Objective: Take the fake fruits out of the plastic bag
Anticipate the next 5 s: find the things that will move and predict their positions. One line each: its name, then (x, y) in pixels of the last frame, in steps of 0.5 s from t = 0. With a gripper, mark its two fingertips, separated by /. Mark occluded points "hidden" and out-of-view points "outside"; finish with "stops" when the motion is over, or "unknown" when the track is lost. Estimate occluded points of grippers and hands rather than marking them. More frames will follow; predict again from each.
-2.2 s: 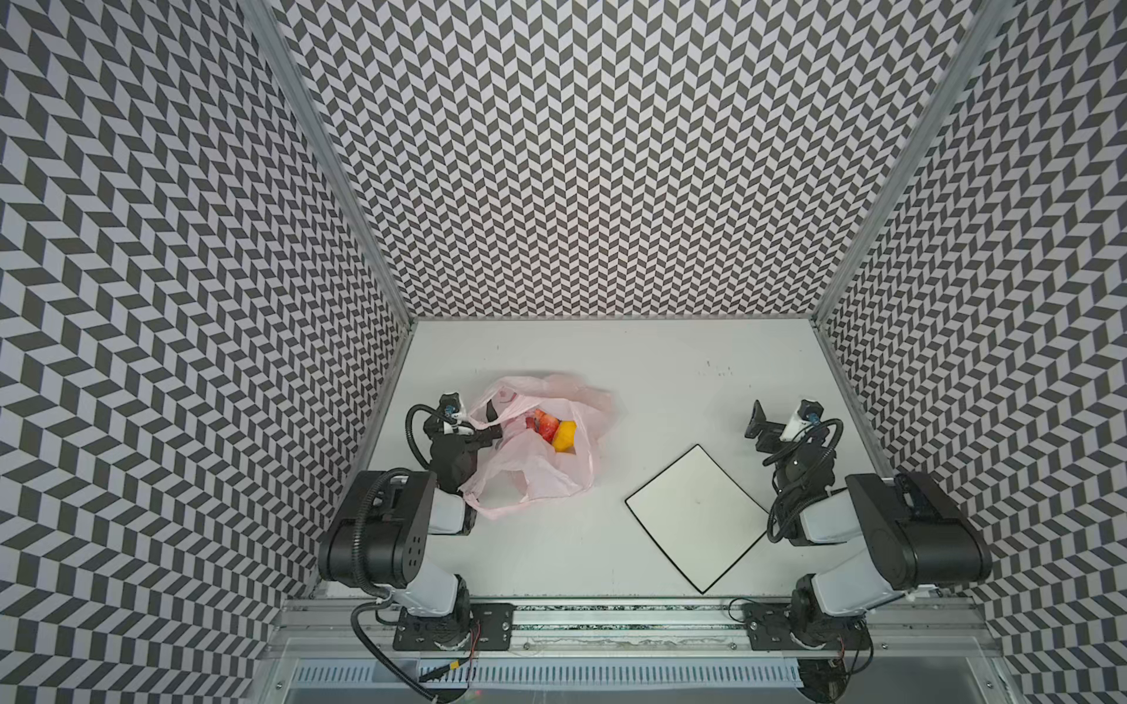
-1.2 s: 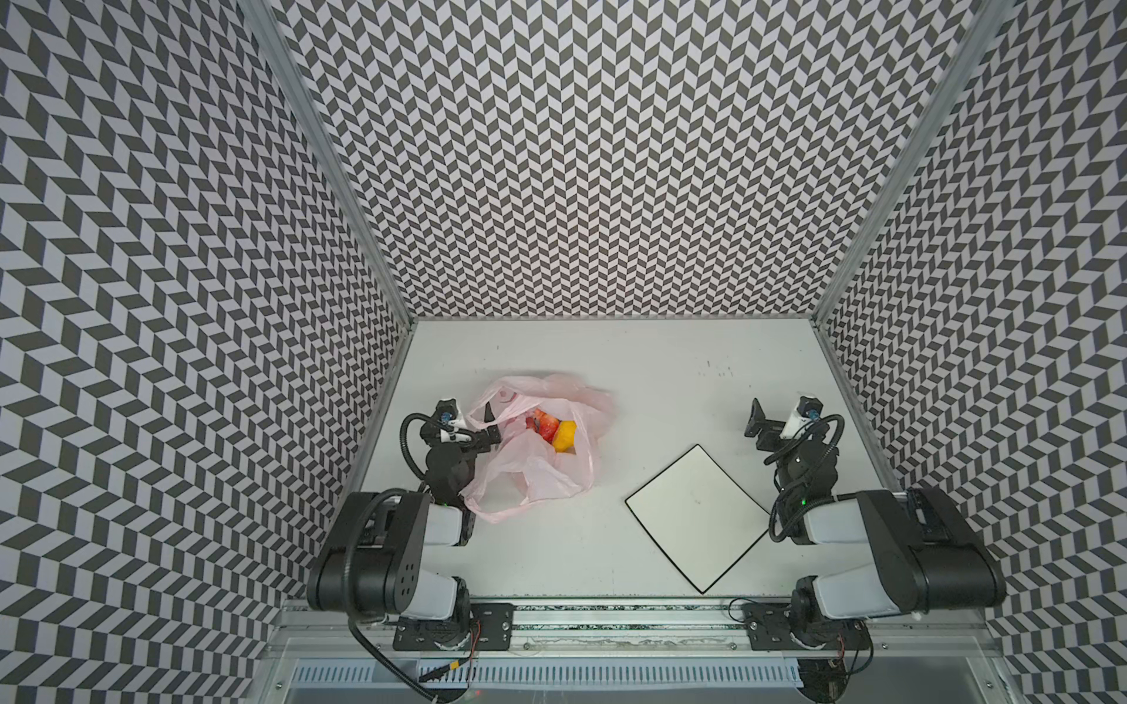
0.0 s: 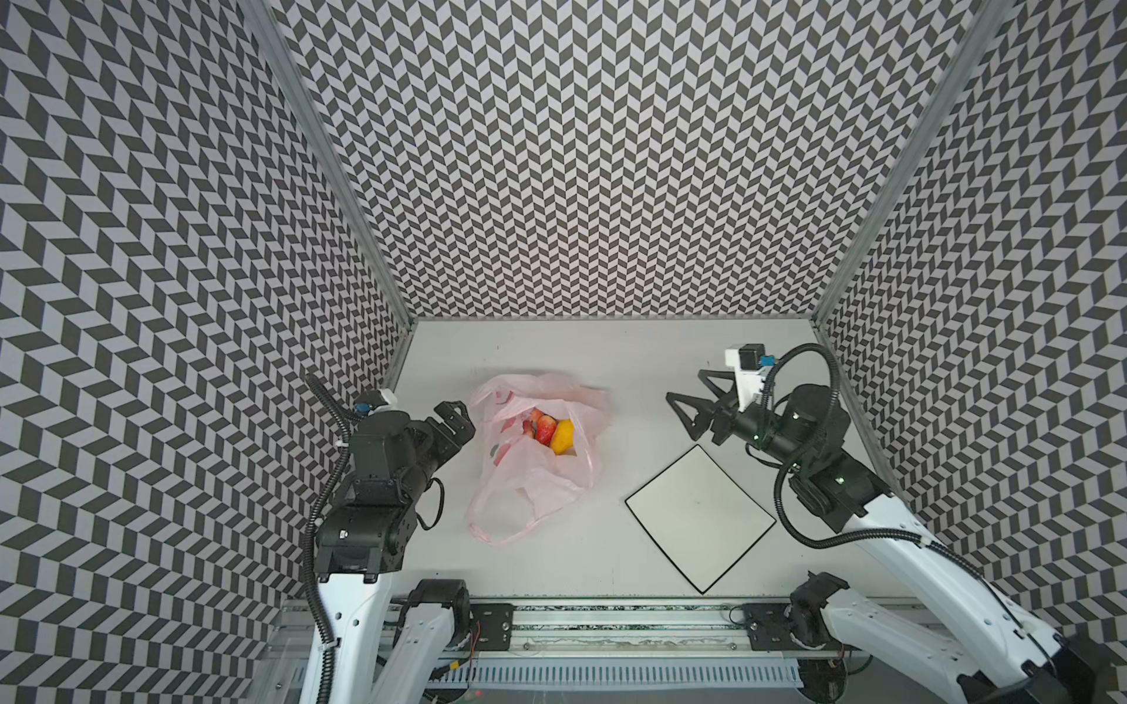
pink plastic bag: (537, 449) (535, 450) (532, 452) (537, 432) (543, 412) (554, 408) (565, 408) stops
yellow pear: (562, 436) (562, 436) (562, 436) (561, 422) (560, 408) (563, 402) (568, 398) (570, 396) (570, 394) (570, 398) (569, 405)
red strawberry: (532, 422) (532, 423) (532, 424) hidden hidden hidden hidden (599, 401) hidden hidden hidden
red strawberry: (544, 428) (544, 428) (544, 428) (547, 421) (549, 415) hidden hidden hidden hidden hidden (549, 394)
robot's left gripper: (424, 437)/(462, 404) (431, 475)/(463, 434) (438, 505)/(467, 459) (470, 523)/(491, 481) (480, 423)/(481, 423) (485, 303)/(486, 303) (539, 390)/(539, 390) (542, 411)/(543, 411) (542, 408)/(542, 408) (536, 409)/(536, 409) (506, 430)/(541, 408)
robot's right gripper: (666, 397)/(696, 375) (558, 417)/(584, 375) (536, 400)/(544, 381) (541, 381)/(541, 379) (568, 341)/(569, 340) (595, 302)/(596, 302) (602, 377)/(624, 375) (629, 410)/(663, 384) (574, 431)/(586, 386) (577, 393)/(578, 390) (570, 390)/(571, 388)

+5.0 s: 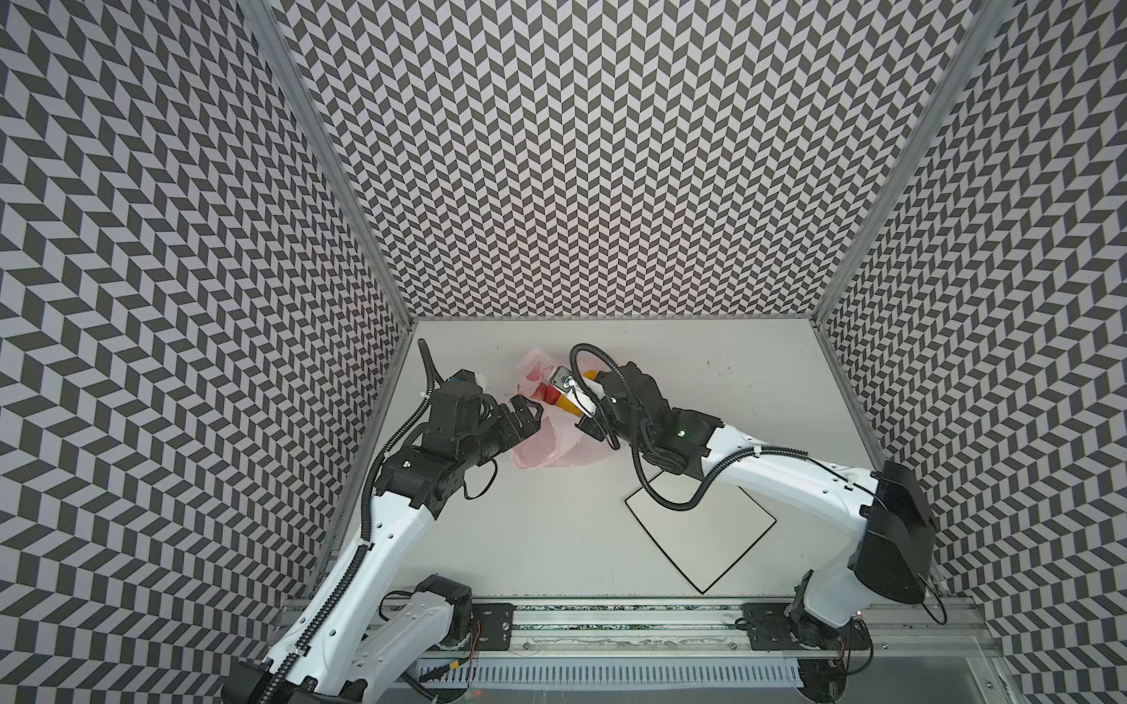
pink plastic bag: (567, 410) (565, 413) (566, 393) (571, 378) (588, 406) (594, 417) (592, 419) stops
small yellow-orange fruit: (590, 375) hidden (579, 382) hidden (583, 392) (583, 392) (583, 392) (583, 394) (582, 396) (579, 396) hidden
robot's left gripper: (506, 430)/(541, 408) (529, 442)/(546, 423) (514, 385)/(515, 385) (518, 337)/(518, 337) (533, 424)/(533, 424) (541, 447)/(541, 447) (543, 450)/(543, 450) (537, 451)/(537, 451) (531, 453)/(531, 452) (542, 455)/(543, 455) (556, 457)/(557, 457)
robot's right gripper: (570, 390)/(571, 388) (564, 395)/(565, 394) (596, 312)/(597, 312) (618, 300)/(619, 300) (662, 356)/(663, 356) (664, 376)/(700, 366) (615, 424)/(627, 406) (563, 471)/(572, 456) (573, 442)/(589, 429) (564, 415)/(591, 420) (573, 408)/(600, 421)

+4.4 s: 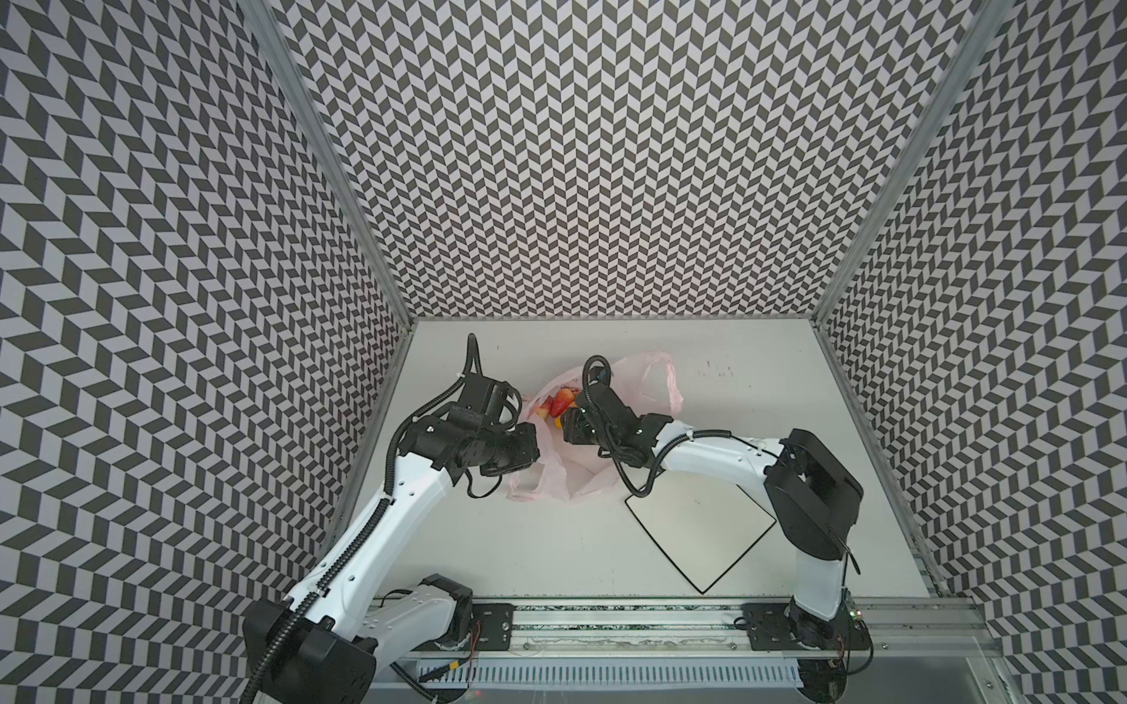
yellow pear: (569, 415) hidden hidden (581, 419) (608, 437) (673, 465) (699, 498) stops
robot's right gripper: (563, 416)/(588, 417) (572, 408)/(601, 420) (570, 408)/(591, 417) (578, 403)/(601, 406) (596, 436)/(616, 425) (664, 465)/(686, 458) (693, 491)/(717, 492) (682, 494)/(712, 497) (685, 457)/(722, 458) (619, 448)/(634, 426) (564, 439)/(576, 429)

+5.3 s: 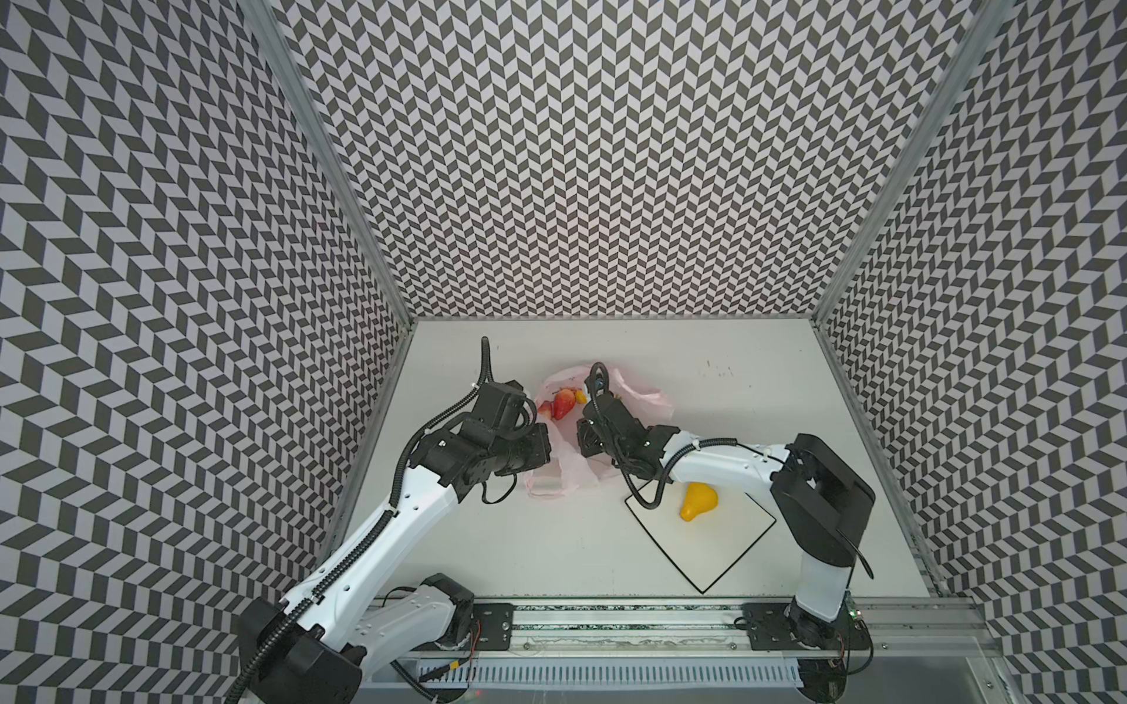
red strawberry: hidden hidden hidden hidden hidden hidden hidden (608, 425) (643, 466) (665, 492) (668, 493)
robot's right gripper: (579, 422)/(593, 418) (590, 399)/(620, 408) (599, 388)/(627, 399) (599, 372)/(623, 382) (601, 377)/(618, 383) (583, 381)/(600, 384) (571, 395)/(587, 390) (605, 411)/(621, 400) (653, 472)/(670, 463) (653, 481)/(670, 471) (653, 488)/(678, 474)

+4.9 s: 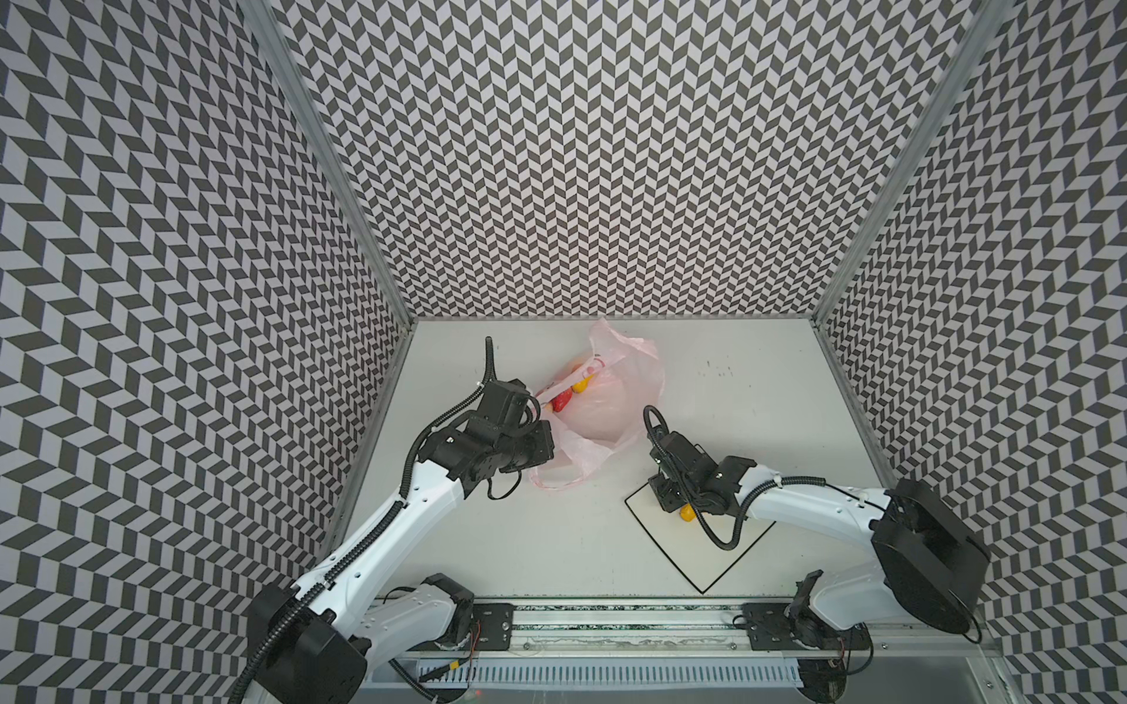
pink plastic bag: (597, 407) (597, 404) (597, 403) (594, 406) (588, 413) (581, 417) (574, 419) (572, 418) (575, 417) (584, 414) (589, 411)
red strawberry: (562, 400) (562, 400) (562, 400) (562, 400) (564, 401) hidden hidden hidden hidden (581, 426) (606, 439)
robot's right gripper: (654, 487)/(676, 474) (661, 478)/(687, 466) (649, 453)/(660, 441) (575, 411)/(588, 405) (567, 411)/(586, 413) (547, 397)/(569, 406) (551, 386)/(574, 394) (552, 378)/(572, 384) (560, 391)/(575, 394) (566, 420)/(580, 417) (589, 435)/(602, 424)

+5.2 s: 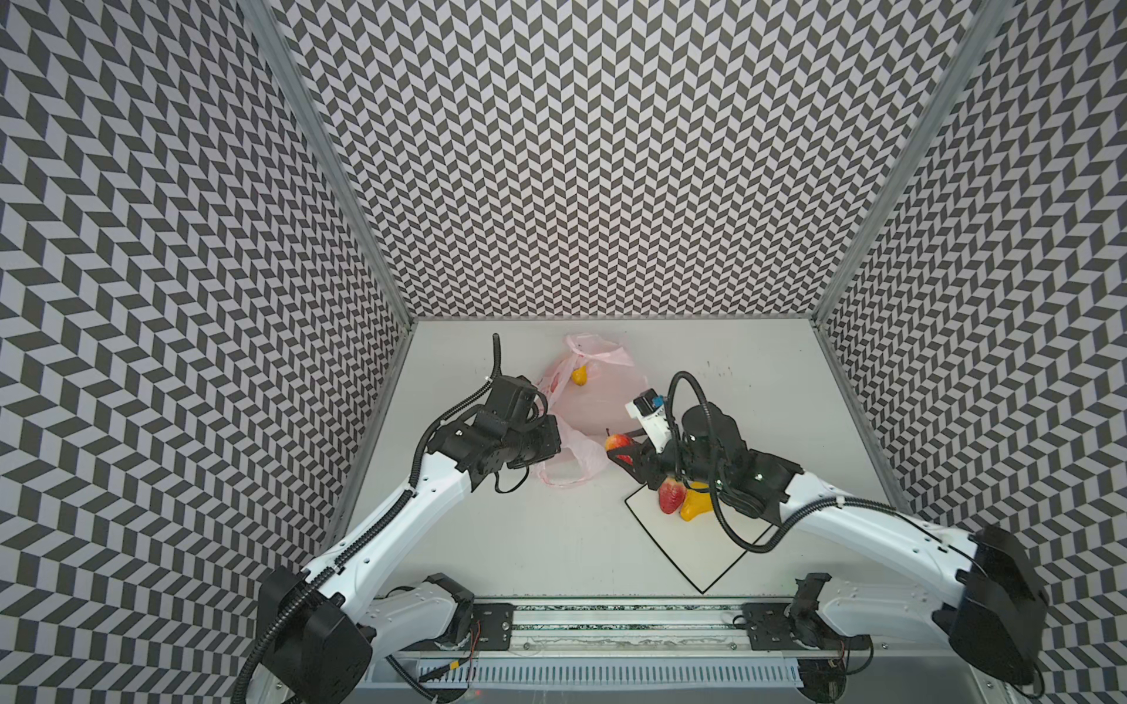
red strawberry: (620, 447) (690, 480) hidden hidden (738, 526) stops
robot's left gripper: (559, 441)/(560, 441) (560, 440)/(560, 440) (560, 441)/(561, 441) (561, 441)/(561, 441) (561, 442)/(561, 442) (560, 442)/(561, 442) (557, 448)/(558, 448) (541, 449)/(565, 443) (485, 405)/(516, 388) (501, 459)/(512, 432) (507, 444)/(515, 414)
robot's right gripper: (609, 453)/(621, 439) (681, 480)/(698, 478) (726, 502)/(745, 510) (725, 494)/(747, 506) (723, 477)/(755, 493) (659, 433)/(677, 424) (567, 409)/(581, 403) (562, 412)/(577, 411) stops

